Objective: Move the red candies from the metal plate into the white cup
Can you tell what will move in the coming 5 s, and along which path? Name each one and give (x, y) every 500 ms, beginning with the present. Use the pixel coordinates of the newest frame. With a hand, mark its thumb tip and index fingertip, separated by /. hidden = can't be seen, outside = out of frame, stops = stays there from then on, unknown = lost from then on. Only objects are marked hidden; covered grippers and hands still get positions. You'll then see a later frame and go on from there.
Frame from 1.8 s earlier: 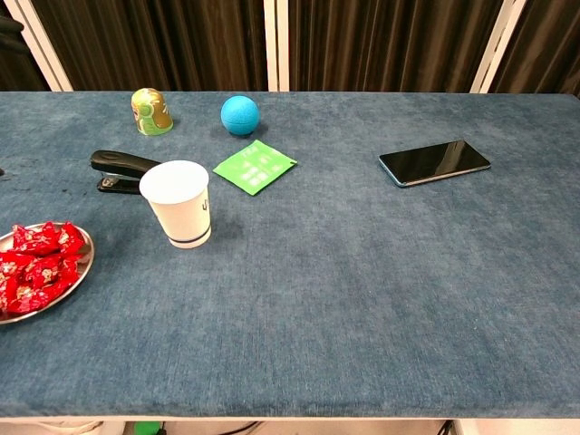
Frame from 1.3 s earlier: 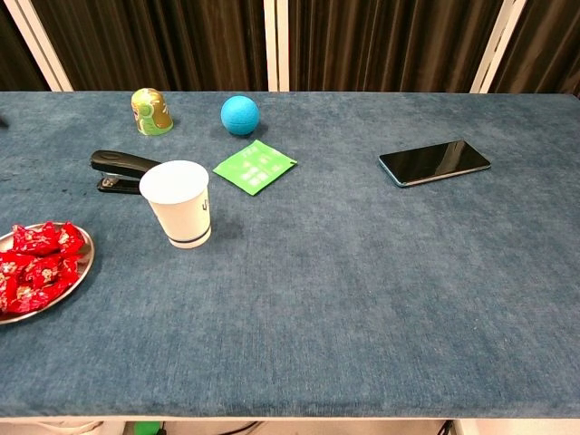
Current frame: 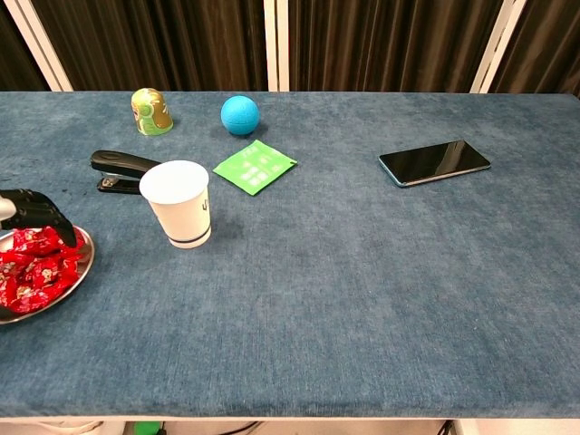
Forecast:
red wrapped candy: (65, 269) (66, 272) (57, 273) (43, 274) (49, 266) (45, 237) (80, 164) (148, 140) (173, 162) hidden hidden
red wrapped candy: (43, 270) (43, 269) (37, 269) (29, 268) (30, 264) stops
left robot hand: (9, 314)/(72, 245) (16, 312)/(72, 255) (15, 301)/(63, 261) (28, 285)/(52, 266) (41, 271)/(52, 255) (34, 240)/(42, 224) (67, 166)/(75, 148) (137, 141)/(143, 127) (162, 162)/(168, 151) (157, 166)/(183, 140) (52, 206)/(69, 164)

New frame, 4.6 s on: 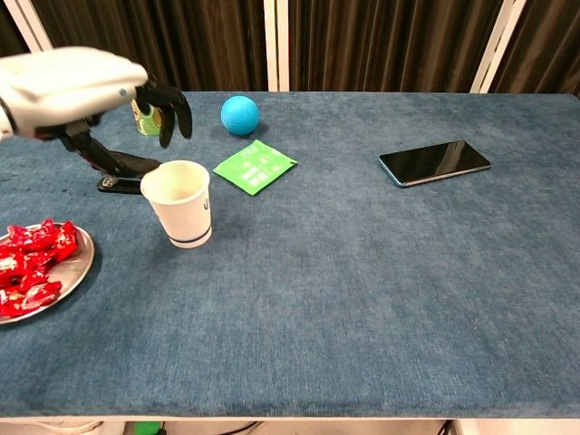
red wrapped candy: (9, 265) (9, 265) (9, 265) (9, 265) (9, 265) (10, 265) (8, 246) (44, 142) (135, 142) (159, 159) (184, 188)
left robot hand: (156, 166)/(188, 136) (26, 216)/(39, 171) (0, 259)/(24, 211) (0, 280)/(30, 237) (3, 284)/(28, 250) (8, 278)/(19, 253) (2, 258)/(13, 236) (45, 155)/(55, 130) (134, 154)/(145, 131) (159, 169)/(169, 148) (137, 155)/(167, 121)

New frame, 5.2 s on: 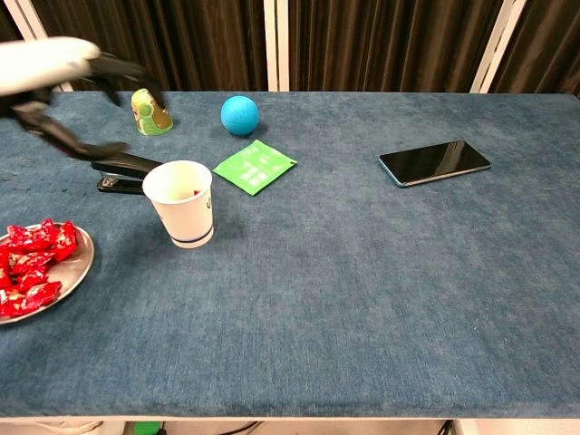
red wrapped candy: (2, 274) (2, 274) (2, 274) (2, 274) (3, 274) (4, 278) (4, 280) (4, 267) (41, 159) (130, 136) (163, 162)
red wrapped candy: (32, 262) (32, 262) (32, 262) (32, 262) (34, 261) (34, 262) (36, 262) (41, 260) stops
left robot hand: (124, 147)/(163, 105) (0, 231)/(26, 189) (0, 276)/(14, 229) (0, 288)/(14, 238) (0, 297)/(16, 244) (0, 298)/(10, 257) (0, 293)/(4, 264) (0, 276)/(1, 250) (29, 163)/(39, 141) (121, 139)/(131, 121) (156, 166)/(166, 149)

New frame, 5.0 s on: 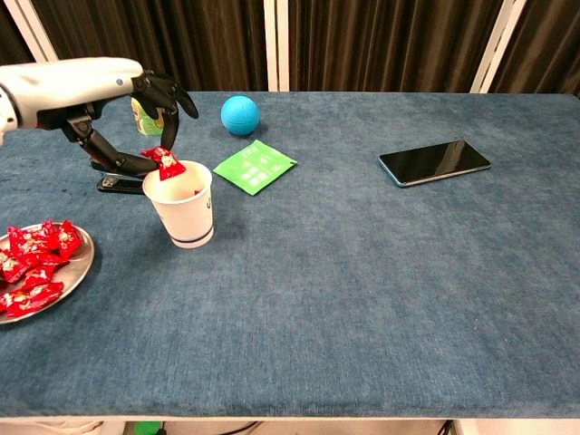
red wrapped candy: (163, 162) (188, 194) hidden hidden hidden hidden hidden hidden hidden hidden hidden
red wrapped candy: (45, 259) (45, 259) (45, 259) (45, 259) (45, 259) (45, 259) (45, 259) (46, 260) (42, 254) (8, 152) (90, 119)
left robot hand: (156, 166)/(166, 149) (159, 167)/(183, 147) (84, 151)/(113, 125) (0, 240)/(32, 208) (14, 269)/(43, 240) (27, 267)/(48, 243) (28, 266)/(42, 248) (33, 261)/(42, 250) (30, 253)/(40, 243) (0, 155)/(5, 141) (81, 116)/(91, 108)

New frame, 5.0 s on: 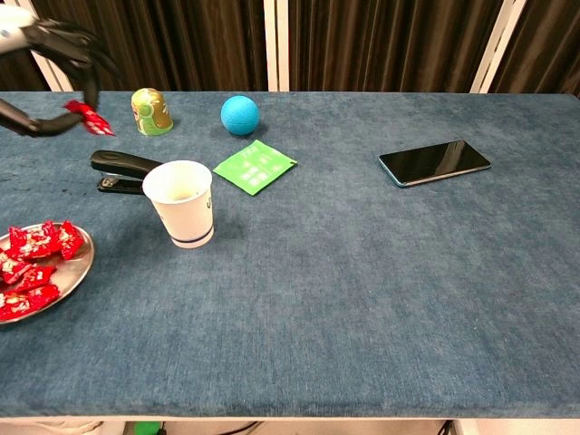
red wrapped candy: (90, 119) (143, 142) (165, 165) (172, 207) stops
red wrapped candy: (36, 247) (36, 247) (36, 247) (36, 247) (36, 247) (36, 247) (36, 248) (36, 249) (32, 255) (27, 255) (23, 226)
left robot hand: (81, 116)/(91, 108) (136, 142)/(144, 133) (159, 165)/(167, 158) (151, 167)/(181, 140) (12, 192)/(41, 169) (8, 233)/(33, 211) (19, 256)/(40, 234) (25, 260)/(44, 240) (27, 268)/(44, 247) (27, 265)/(37, 248) (24, 236)/(31, 219)

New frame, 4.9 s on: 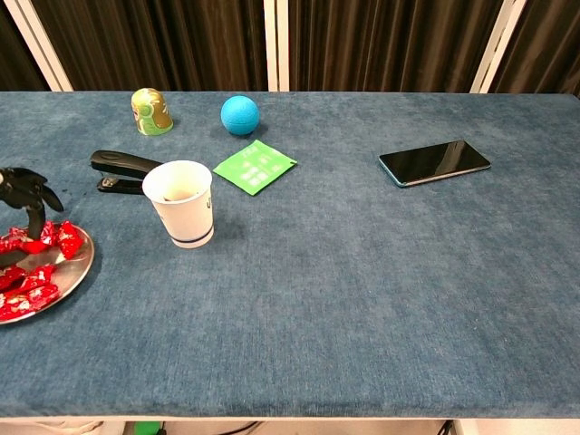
red wrapped candy: (24, 244) (15, 156) (113, 134) (163, 161) (182, 188) (185, 193) stops
left robot hand: (25, 254)/(34, 237) (17, 166)/(23, 147) (115, 143)/(125, 125) (167, 169)/(176, 153) (162, 169)/(186, 150) (65, 172)/(95, 148) (17, 216)/(43, 193) (23, 242)/(47, 219) (24, 243)/(46, 221) (23, 249)/(42, 230) (30, 250)/(48, 230)

